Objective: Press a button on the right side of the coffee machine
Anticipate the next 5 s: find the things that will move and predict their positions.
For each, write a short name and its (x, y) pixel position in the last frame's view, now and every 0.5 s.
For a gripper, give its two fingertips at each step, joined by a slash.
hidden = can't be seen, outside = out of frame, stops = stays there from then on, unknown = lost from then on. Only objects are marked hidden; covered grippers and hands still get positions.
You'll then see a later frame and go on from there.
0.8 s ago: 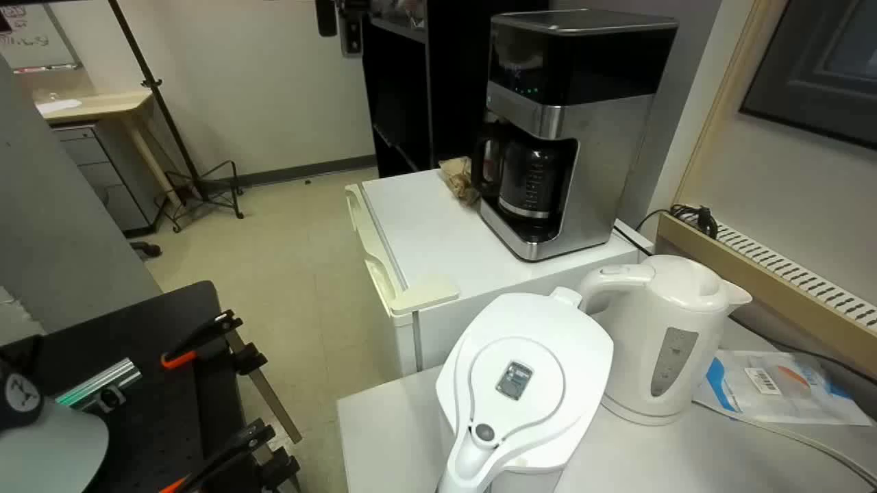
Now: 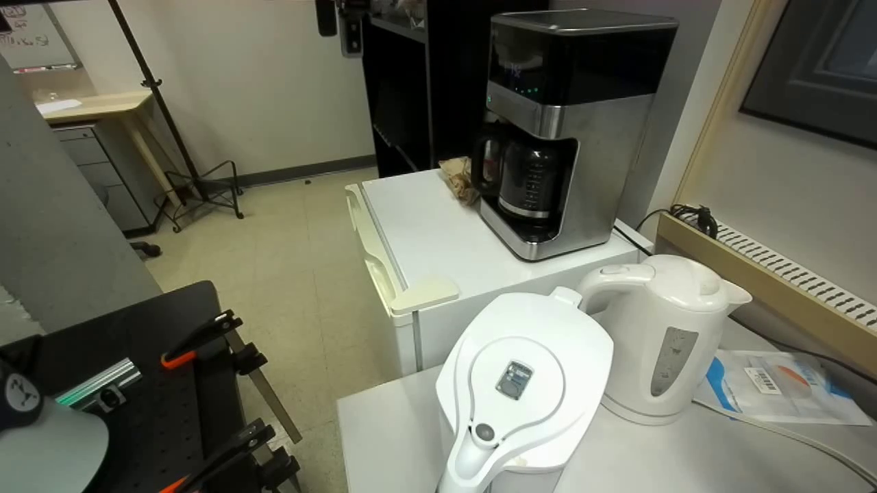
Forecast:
gripper: (355, 60)/(333, 41) (355, 60)/(333, 41) (388, 90)/(358, 81) (412, 106)/(390, 108) (435, 100)/(433, 101) (466, 98)/(466, 98) (494, 99)/(493, 99) (507, 103)/(507, 103) (517, 106)/(517, 107) stops

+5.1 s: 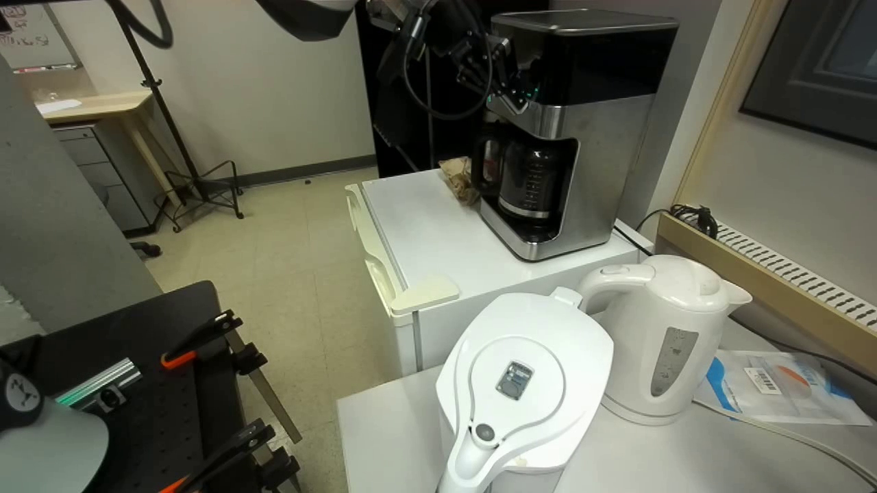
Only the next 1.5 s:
gripper: (522, 109)/(522, 109) (522, 109)/(522, 110) (502, 112)/(502, 112) (472, 107)/(471, 107)

